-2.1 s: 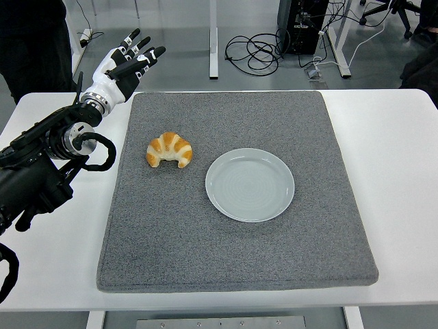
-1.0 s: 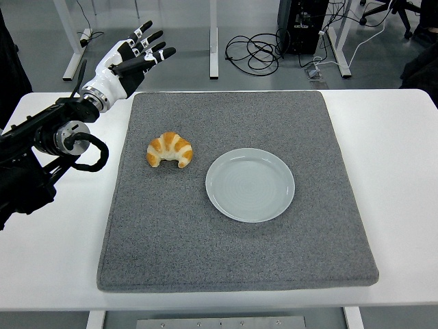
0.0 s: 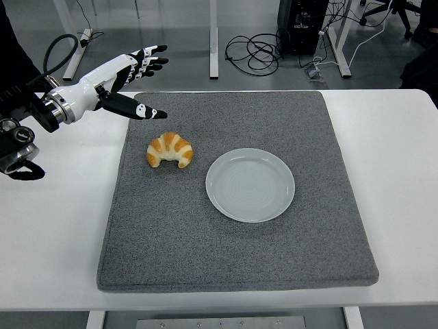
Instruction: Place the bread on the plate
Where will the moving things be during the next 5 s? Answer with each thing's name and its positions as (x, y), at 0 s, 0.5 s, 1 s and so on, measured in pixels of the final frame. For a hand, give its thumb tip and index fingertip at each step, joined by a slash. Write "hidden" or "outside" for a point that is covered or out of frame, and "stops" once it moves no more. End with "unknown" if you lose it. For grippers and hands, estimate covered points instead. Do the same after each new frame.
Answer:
croissant: (170, 149) (170, 149) (170, 149) (170, 149) (170, 149) (169, 150) (170, 145) (172, 110) (172, 55) (185, 39) (244, 69)
black and white robot hand: (167, 115)/(167, 47) (158, 163)/(178, 102) (156, 168)/(179, 113) (165, 164)/(186, 111) (171, 165)/(189, 112) (173, 166)/(188, 120) (175, 159)/(189, 133) (178, 124)/(191, 102) (178, 70)/(193, 46) (190, 56)/(206, 29) (246, 84)/(267, 59)

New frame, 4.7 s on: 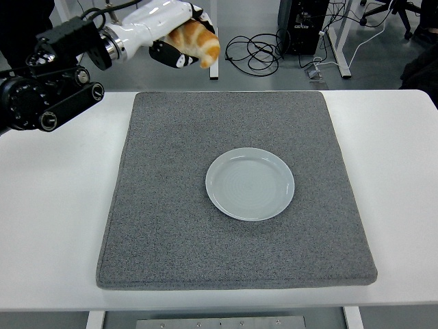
croissant: (194, 43) (279, 86) (287, 102) (265, 147) (252, 172) (247, 179) (245, 180) (253, 181) stops
black and white robot hand: (198, 60)/(214, 32) (278, 101)/(302, 77) (286, 116)/(312, 94) (263, 158)/(288, 141) (251, 182)/(274, 167) (246, 188)/(268, 173) (244, 191)/(266, 175) (252, 195)/(291, 159) (268, 155)/(315, 99) (247, 75)/(267, 32) (200, 25)/(183, 0)

